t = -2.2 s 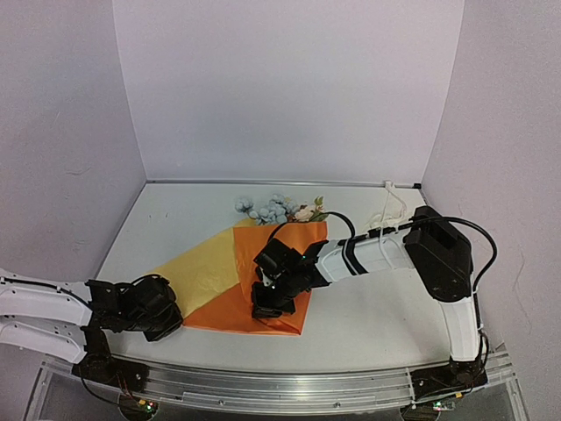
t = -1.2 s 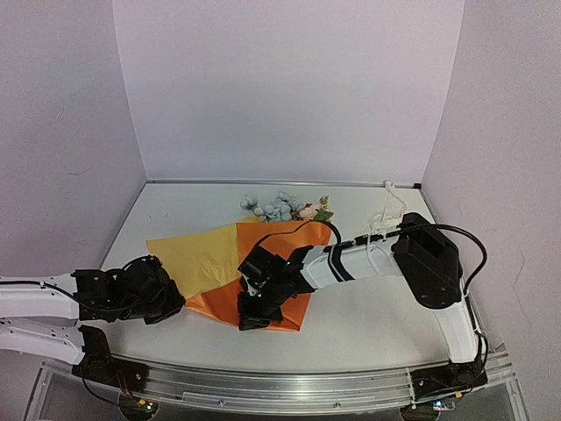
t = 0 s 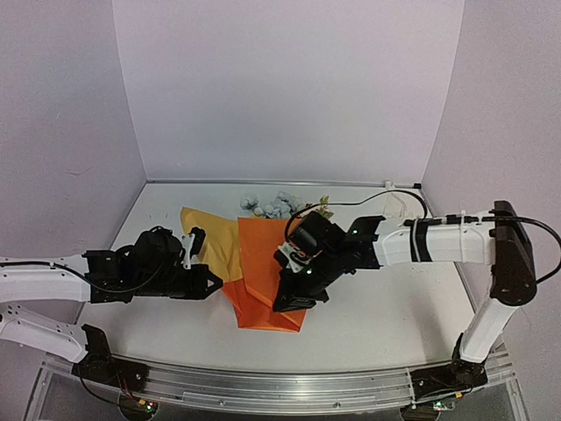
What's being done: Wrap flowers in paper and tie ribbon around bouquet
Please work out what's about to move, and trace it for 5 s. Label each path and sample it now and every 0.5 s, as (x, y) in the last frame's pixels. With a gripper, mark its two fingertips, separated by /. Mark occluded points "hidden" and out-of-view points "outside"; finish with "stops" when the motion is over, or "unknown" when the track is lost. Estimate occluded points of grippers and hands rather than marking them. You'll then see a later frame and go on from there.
orange wrapping paper: (261, 265) (273, 267) (281, 268) (281, 268) (282, 269) (282, 269) (282, 270) (284, 268) stops
left gripper: (223, 284)/(222, 281) (248, 284)/(247, 280) (270, 286)/(269, 283) (288, 293)/(287, 289) (294, 293)/(293, 290) (295, 291)/(294, 287) (296, 289)/(295, 285) (271, 290)/(271, 286) (267, 298)/(267, 295) (270, 301)/(270, 298) (271, 302)/(271, 298)
right gripper: (273, 309)/(276, 311) (292, 307)/(300, 310) (307, 294)/(321, 299) (314, 265)/(337, 273) (314, 251)/(333, 259) (311, 243)/(322, 248) (308, 234)/(312, 237) (313, 242)/(316, 244) (318, 241)/(321, 243) (324, 250)/(337, 255) (305, 275)/(316, 280)

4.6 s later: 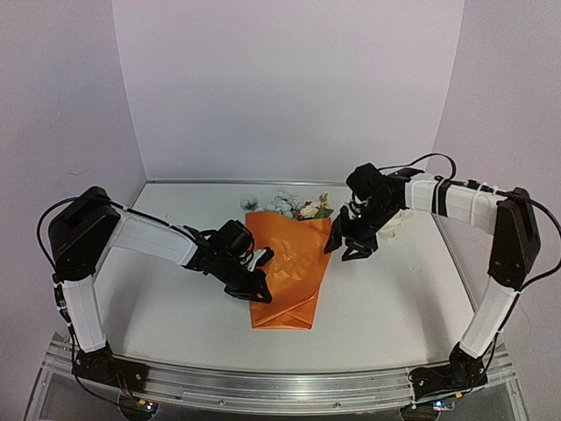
left gripper: (271, 302)/(271, 298) (271, 302)/(271, 298) (270, 299)/(270, 296) (262, 289)/(263, 286) (257, 272)/(257, 268) (254, 248)/(255, 245) (245, 223)/(248, 218) (241, 235)/(245, 230) (253, 291)/(255, 287) (259, 324)/(260, 321) (256, 328)/(258, 323)
right gripper: (325, 253)/(342, 260) (298, 283)/(307, 287) (295, 303)/(300, 306) (296, 307)/(301, 310) stops

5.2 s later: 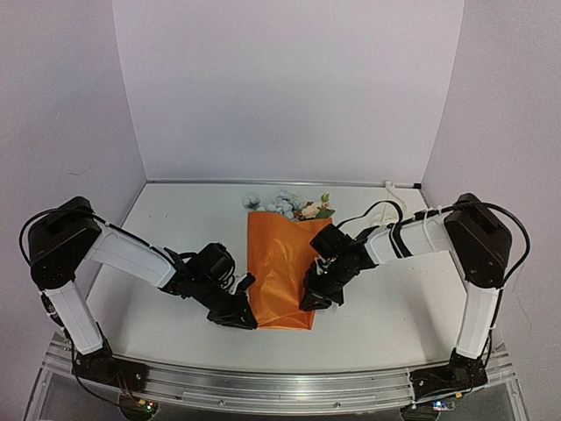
cream ribbon: (386, 219) (386, 219) (386, 219) (385, 220) (384, 221) (383, 221) (383, 224) (381, 226) (368, 217) (359, 209) (369, 212)
left gripper: (255, 329)/(258, 325) (263, 288)/(266, 284) (261, 269)/(263, 265) (263, 265)/(264, 261) (264, 261)/(266, 257) (264, 258)/(266, 254) (270, 253)/(272, 249) (292, 247)/(294, 242) (320, 255)/(321, 251) (344, 262)/(346, 258) (350, 262)/(351, 258)
right gripper: (299, 308)/(303, 310) (305, 295)/(314, 298) (330, 269)/(345, 275) (365, 232)/(386, 243) (372, 220)/(389, 230) (377, 224)/(385, 229) (381, 218)/(384, 220) (378, 197)/(381, 199) (369, 177)/(372, 180) (362, 160)/(365, 163) (369, 156)/(371, 159)

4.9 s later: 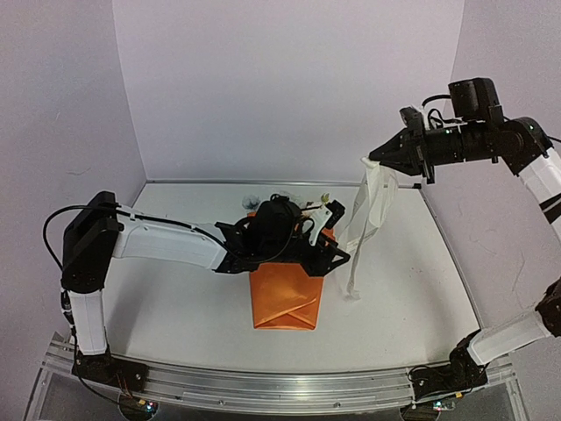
cream ribbon: (368, 212) (373, 210) (371, 243) (355, 288) (335, 313) (329, 313) (327, 314) (327, 315) (318, 320) (303, 330) (298, 330)
left gripper: (348, 260)/(350, 255) (360, 278)/(363, 274) (337, 258)/(338, 254) (299, 250)/(299, 246) (267, 253)/(266, 249) (257, 254)/(256, 250) (248, 255)/(248, 250) (237, 252)/(236, 248) (203, 248)/(203, 244) (154, 246)/(155, 243) (137, 249)/(138, 246)
right gripper: (368, 156)/(370, 159) (375, 157)/(377, 160) (392, 214)/(394, 218) (404, 277)/(416, 280) (395, 302)/(416, 307) (380, 304)/(398, 312) (382, 303)/(396, 310) (394, 299)/(403, 304) (423, 290)/(428, 293) (460, 281)/(464, 282) (467, 275)/(471, 275)

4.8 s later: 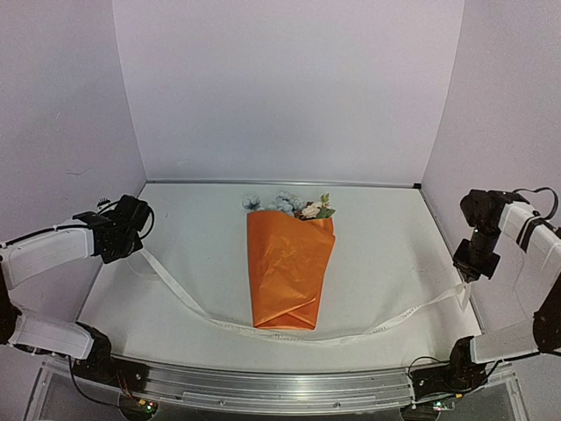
cream ribbon: (300, 338) (297, 319) (297, 306) (299, 298) (299, 293) (298, 294) (298, 294) (298, 294) (298, 296) (293, 324) (292, 328)
left gripper: (140, 250)/(141, 246) (132, 249)/(134, 246) (132, 251)/(134, 248) (136, 256)/(138, 252) (131, 258)/(137, 252) (113, 259)/(129, 246) (169, 266)/(182, 255) (234, 274)/(240, 267) (243, 296)/(249, 292) (239, 318)/(244, 314) (241, 304)/(247, 300)
right gripper: (465, 281)/(469, 282) (469, 266)/(473, 266) (469, 265)/(473, 265) (467, 272)/(470, 272) (463, 275)/(471, 278) (457, 274)/(475, 285) (401, 272)/(424, 281) (342, 271)/(367, 277) (333, 278)/(347, 283) (341, 316)/(352, 318) (326, 299)/(344, 304)

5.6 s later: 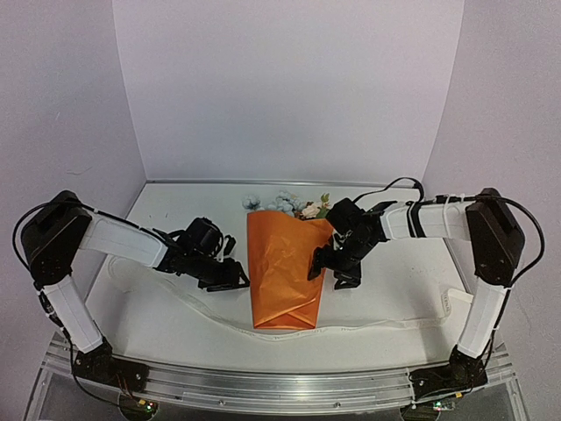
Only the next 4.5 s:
orange wrapping paper: (288, 267) (287, 267) (286, 267) (285, 269) (284, 282) (284, 293) stops
blue and peach flowers: (288, 219) (288, 220) (288, 220) (288, 222) (289, 232) (288, 238) stops
left gripper: (243, 288)/(250, 283) (248, 287)/(253, 283) (253, 286)/(256, 282) (256, 287)/(258, 284) (253, 299)/(256, 296) (238, 308)/(243, 303) (192, 291)/(202, 282) (146, 274)/(161, 260) (119, 264)/(136, 248) (121, 263)/(134, 251)
right gripper: (309, 280)/(335, 289) (309, 273)/(326, 286) (310, 267)/(318, 283) (310, 265)/(311, 283) (312, 278)/(312, 297) (320, 291)/(322, 308) (348, 298)/(360, 309) (375, 305)/(399, 310) (387, 315)/(413, 317) (374, 329)/(387, 335)

